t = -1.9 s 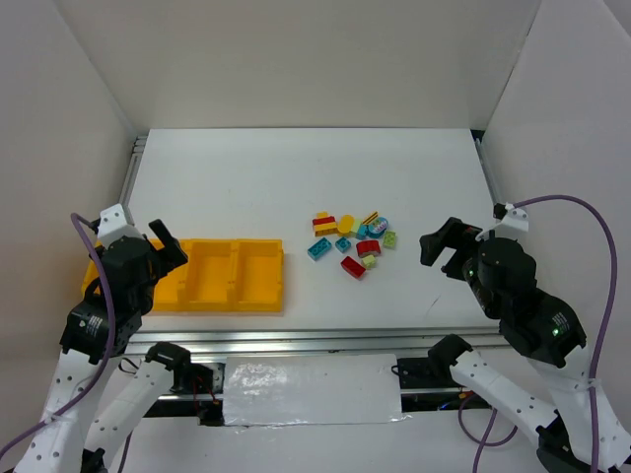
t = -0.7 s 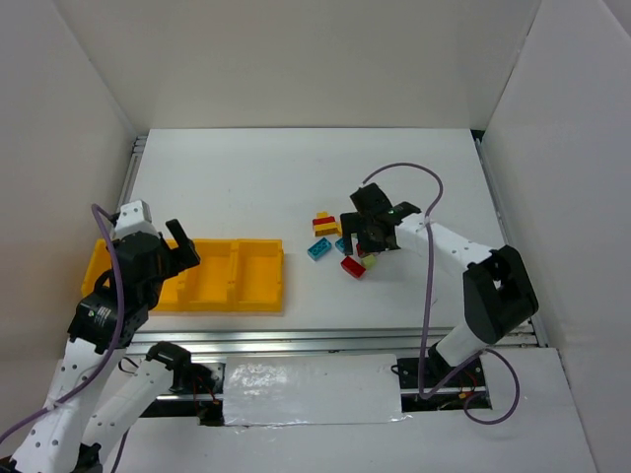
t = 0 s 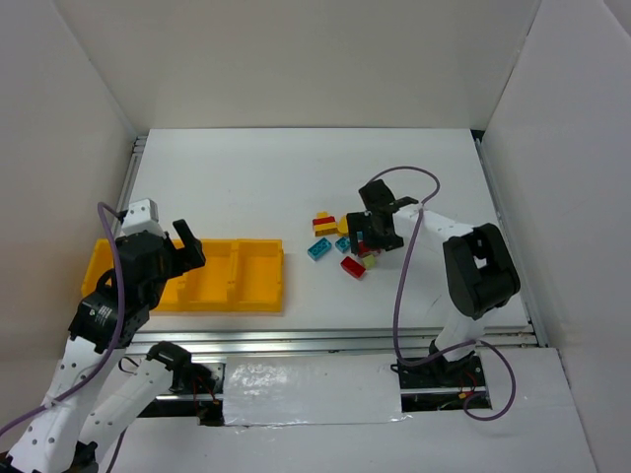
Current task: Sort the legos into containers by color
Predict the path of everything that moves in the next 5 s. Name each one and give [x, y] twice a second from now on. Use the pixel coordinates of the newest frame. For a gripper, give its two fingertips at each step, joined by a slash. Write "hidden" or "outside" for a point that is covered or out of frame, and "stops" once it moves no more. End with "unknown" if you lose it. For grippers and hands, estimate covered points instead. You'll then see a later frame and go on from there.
red brick with flower print: [368, 247] [366, 235] [365, 222] [329, 230] hidden hidden [267, 271] stops
robot's left gripper: [162, 251]/[199, 241] [163, 251]/[200, 241] [163, 251]/[200, 241] [165, 249]/[201, 239] [140, 255]/[176, 239] [143, 255]/[179, 239] [144, 255]/[180, 239] [146, 255]/[182, 239] [149, 254]/[185, 240] stops
robot's right gripper: [356, 253]/[385, 249] [356, 252]/[380, 249] [357, 246]/[379, 244] [321, 235]/[343, 228] [247, 238]/[269, 230] [243, 254]/[266, 246] [237, 257]/[268, 245] [313, 253]/[342, 243] [332, 260]/[358, 253] [335, 269]/[356, 263] [338, 269]/[354, 265]

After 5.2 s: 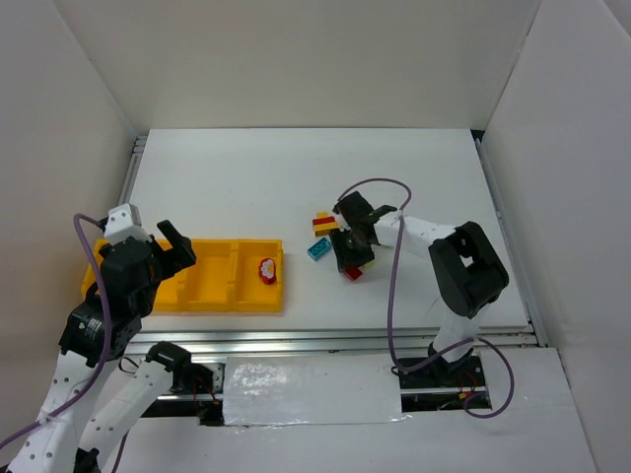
red rectangular brick: [351, 269] [339, 272] [282, 249] [251, 264] [254, 286] stops
robot's right gripper: [339, 270]/[354, 266] [332, 272]/[342, 269] [271, 244]/[282, 243] [236, 251]/[254, 250] [239, 236]/[271, 234] [299, 206]/[329, 204] [306, 218]/[335, 215] [315, 221]/[344, 218] [313, 221]/[341, 218] [311, 231]/[335, 223] [315, 232]/[329, 227]

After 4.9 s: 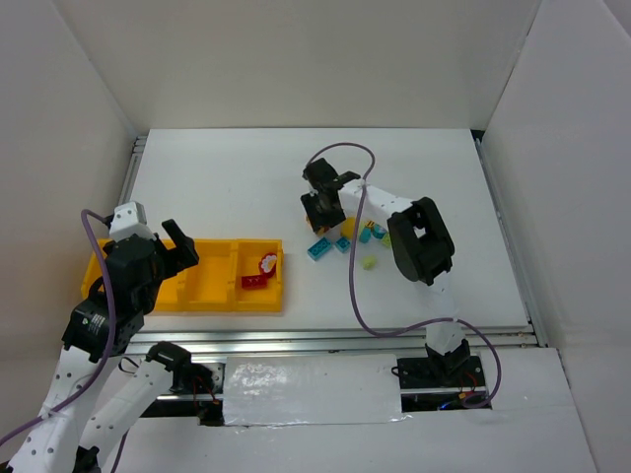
red rectangular brick: [321, 222] hidden hidden [268, 242] [256, 244] [249, 246] [250, 254] [252, 287] [250, 293] [252, 288] [251, 281]
long yellow brick: [315, 226] [312, 228] [278, 226] [260, 247] [247, 249] [240, 252] [240, 261] [241, 292] [238, 297] [241, 291] [240, 284]
small yellow brick: hidden hidden hidden [275, 236] [264, 238] [257, 240] [257, 248] [263, 284] [261, 288] [263, 282] [275, 273]
robot's left gripper: [154, 252]/[190, 239] [154, 252]/[190, 239] [164, 239]/[198, 225] [230, 246]/[251, 235] [246, 251]/[260, 244] [245, 249]/[253, 245] [249, 251]/[256, 257] [255, 290]/[254, 305] [254, 288]/[254, 302] [256, 284]/[256, 297] [256, 279]/[257, 292]
robot's right gripper: [316, 232]/[330, 227] [312, 233]/[326, 227] [284, 225]/[299, 217] [265, 263]/[279, 251] [252, 259]/[266, 247] [239, 273]/[262, 252] [285, 290]/[299, 261] [262, 280]/[269, 256] [260, 286]/[262, 264] [256, 287]/[257, 273] [268, 279]/[269, 267]

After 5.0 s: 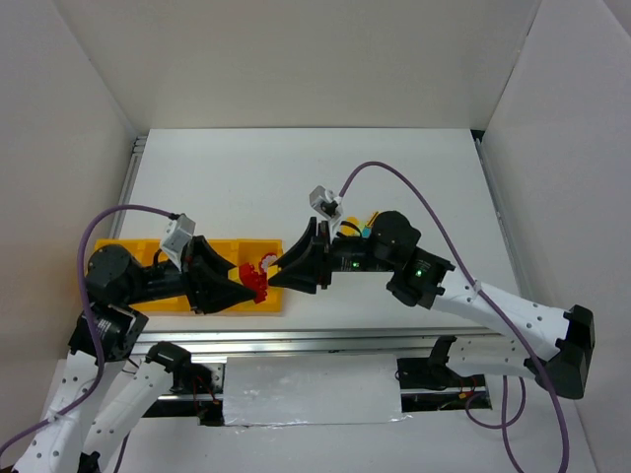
red rectangular brick: [252, 283] [233, 256] [190, 250] [205, 261] [222, 271] [240, 286] [246, 297] [246, 300] [248, 299] [249, 284] [251, 269]
long yellow brick: [241, 286] [223, 263] [183, 260] [196, 269] [212, 277] [228, 291] [234, 301] [235, 303] [234, 303] [214, 287] [194, 271]
robot's left gripper: [256, 279]/[257, 292] [234, 251]/[241, 261] [190, 247]/[201, 254] [189, 253]/[200, 259] [196, 257]/[206, 265] [245, 281]/[246, 295] [252, 292]/[250, 307] [252, 295]/[250, 310] [252, 296]/[250, 312] [250, 295]/[250, 309] [232, 269]/[240, 278]
robot's right gripper: [268, 279]/[269, 267] [272, 245]/[278, 239] [212, 246]/[222, 245] [196, 256]/[217, 252] [217, 238]/[237, 232] [291, 283]/[287, 256] [260, 284]/[262, 254] [244, 298]/[246, 268] [234, 299]/[234, 284] [246, 294]/[246, 281] [260, 247]/[267, 240]

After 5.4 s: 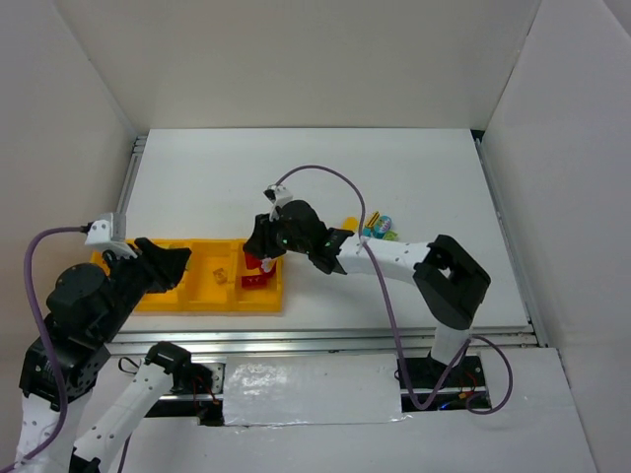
red rectangular brick: [254, 282] [259, 290] [262, 293] stops
red rectangular brick: [252, 256] [255, 274] stops
long yellow brick: [177, 258] hidden [208, 266] stops
small yellow brick: [220, 276] [220, 276] [220, 276] [220, 276] [220, 284] [220, 290] stops
rounded yellow brick: [348, 228] [348, 228] [348, 228] [348, 228] [348, 228] [348, 228] [348, 228] [348, 229] [340, 224] [321, 233] [292, 263]
light green brick: [357, 232] [357, 232] hidden [357, 232] hidden [357, 232] [357, 232] [357, 233] hidden hidden [301, 258]
teal brick: [365, 236] [365, 236] hidden [365, 236] hidden [365, 236] [365, 236] [364, 236] [357, 230] [349, 223] hidden
robot's left gripper: [175, 249]/[189, 248] [168, 250]/[182, 245] [188, 253]/[201, 246] [200, 262]/[212, 254] [189, 267]/[218, 247] [187, 248]/[220, 236] [196, 256]/[229, 255] [199, 259]/[232, 259] [201, 259]/[233, 260] [207, 254]/[237, 248] [265, 265]/[278, 254]
robot's right gripper: [244, 248]/[253, 244] [237, 249]/[257, 242] [275, 242]/[299, 231] [313, 253]/[339, 243] [319, 249]/[347, 242] [331, 219]/[362, 226] [344, 226]/[373, 234] [344, 223]/[372, 232] [342, 226]/[368, 234] [307, 224]/[336, 220] [292, 277]/[312, 251]

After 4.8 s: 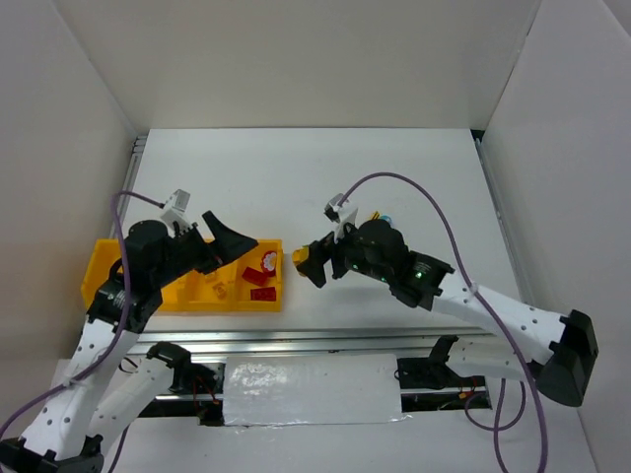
rounded yellow brick: [301, 260] [282, 267] [276, 264] [275, 271] [274, 280] [272, 288] [272, 289] [261, 274] [240, 241] hidden [213, 269]
light green brick: [310, 256] [292, 261] [286, 257] [285, 264] [285, 273] [284, 281] [283, 281] [293, 271] [316, 249] [320, 255] [320, 261]
teal brick: hidden [300, 255] hidden hidden hidden [297, 279] [296, 278] [304, 268] [327, 247] [332, 254] [332, 259]
robot's left gripper: [235, 251]/[256, 241] [275, 269]/[285, 261] [282, 267]/[286, 264] [276, 268]/[282, 268] [278, 272]/[281, 277] [274, 282]/[274, 293] [275, 282]/[274, 294] [273, 281]/[273, 292] [219, 246]/[233, 241] [184, 257]/[197, 249] [186, 263]/[216, 245]
robot's right gripper: [298, 265]/[320, 245] [281, 275]/[301, 248] [274, 273]/[295, 246] [273, 279]/[294, 250] [315, 282]/[323, 254] [305, 291]/[301, 267] [276, 295]/[276, 286] [290, 281]/[290, 271] [308, 260]/[313, 253] [314, 269]/[319, 262] [312, 273]/[317, 266]

